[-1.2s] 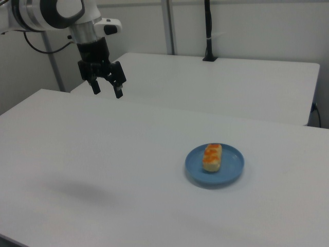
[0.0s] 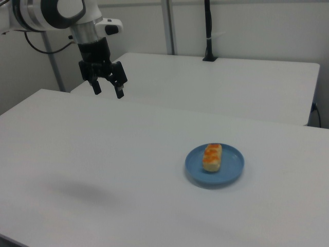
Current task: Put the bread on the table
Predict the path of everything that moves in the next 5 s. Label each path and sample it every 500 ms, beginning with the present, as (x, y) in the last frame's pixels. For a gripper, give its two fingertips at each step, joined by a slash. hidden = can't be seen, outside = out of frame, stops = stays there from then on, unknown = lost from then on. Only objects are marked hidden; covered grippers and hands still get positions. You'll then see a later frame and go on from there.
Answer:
toasted bread loaf: (212, 157) (212, 157) (212, 157) (212, 157) (212, 157) (212, 157) (211, 154) (207, 146) (203, 138) (176, 140) (148, 143)
gripper: (121, 97)/(100, 93) (124, 98)/(103, 95) (142, 107)/(120, 104) (171, 118)/(150, 114) (194, 136)/(173, 131) (218, 146)/(196, 143) (222, 156)/(200, 153) (219, 158)/(207, 156) (213, 140)/(207, 140) (163, 137)/(157, 137) (156, 138)/(142, 136)

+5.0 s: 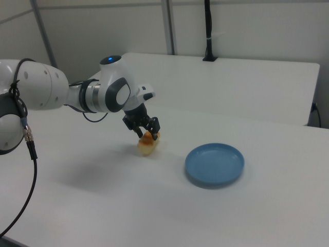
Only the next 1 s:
gripper: (156, 139)/(143, 137) (140, 123)/(122, 122) (115, 102)/(95, 101)

